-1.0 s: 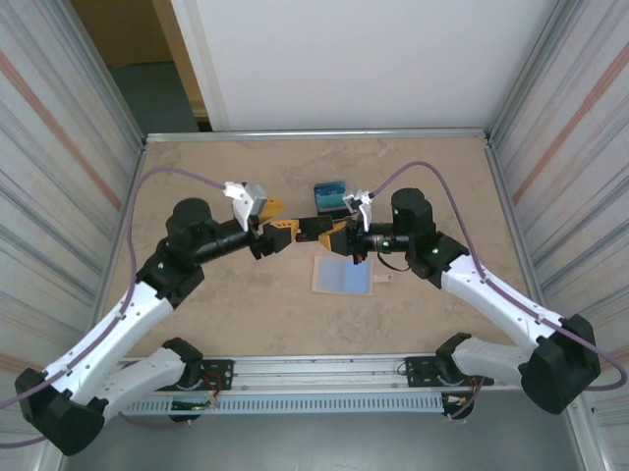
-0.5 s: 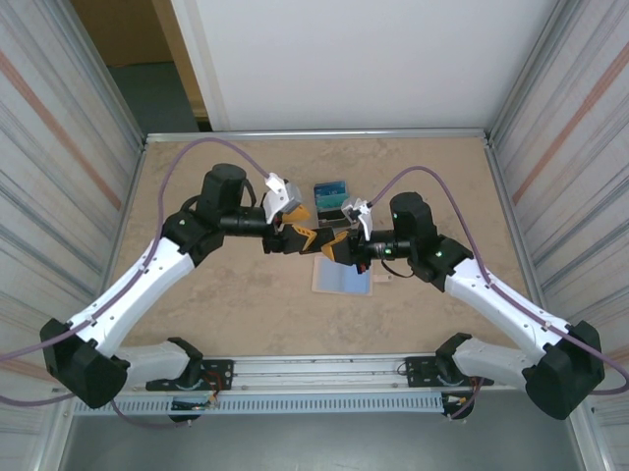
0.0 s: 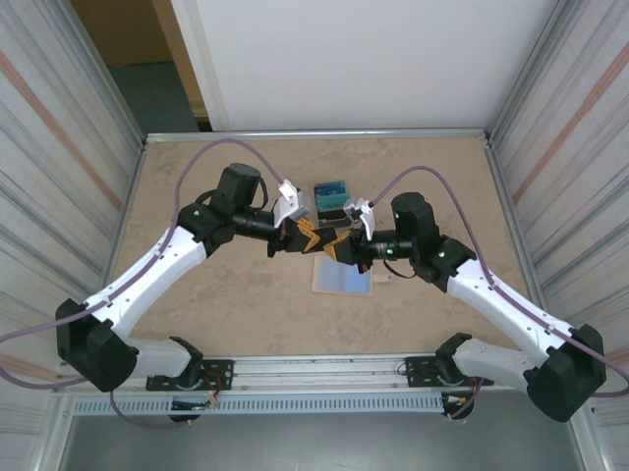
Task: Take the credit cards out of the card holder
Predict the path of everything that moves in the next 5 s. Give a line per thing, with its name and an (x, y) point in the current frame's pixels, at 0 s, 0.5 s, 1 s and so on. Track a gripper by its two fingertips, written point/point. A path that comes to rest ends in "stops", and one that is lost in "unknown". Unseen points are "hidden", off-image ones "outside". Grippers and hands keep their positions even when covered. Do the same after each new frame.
black credit card: (319, 239) (333, 218) (332, 201) (335, 202) (337, 207) (334, 213) stops
robot's left gripper: (317, 235)/(317, 239) (320, 220)/(320, 220) (331, 201)/(331, 201) (336, 201)/(336, 202) (339, 205)/(339, 206) (335, 205)/(337, 210) (330, 199)/(333, 207) (276, 192)/(300, 218) (190, 219)/(228, 224) (176, 227)/(213, 228) (187, 225)/(222, 226)
robot's right gripper: (325, 246)/(325, 246) (339, 236)/(357, 221) (359, 225)/(391, 217) (376, 216)/(411, 214) (379, 216)/(414, 215) (381, 216)/(416, 215) (384, 215)/(420, 216) (398, 215)/(436, 221) (418, 216)/(455, 226) (422, 218)/(459, 227) (429, 223)/(464, 232)

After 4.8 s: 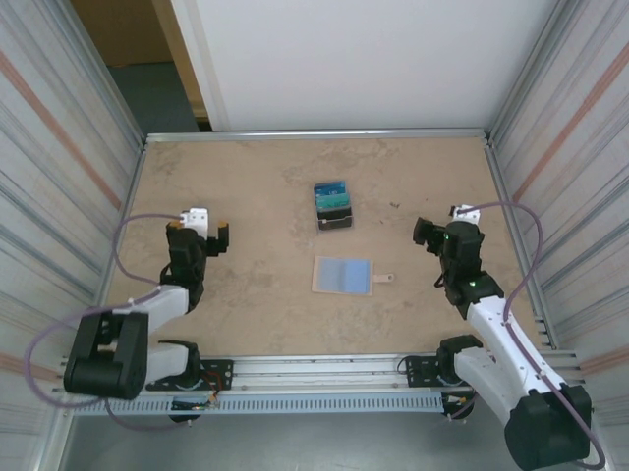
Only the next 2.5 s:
robot's left gripper: (183, 221)/(218, 222) (192, 221)/(226, 223) stops
robot's right gripper: (428, 219)/(464, 228) (438, 219)/(473, 229) (437, 219)/(471, 228) (423, 220)/(455, 224) (415, 223)/(445, 224) (420, 216)/(452, 219)

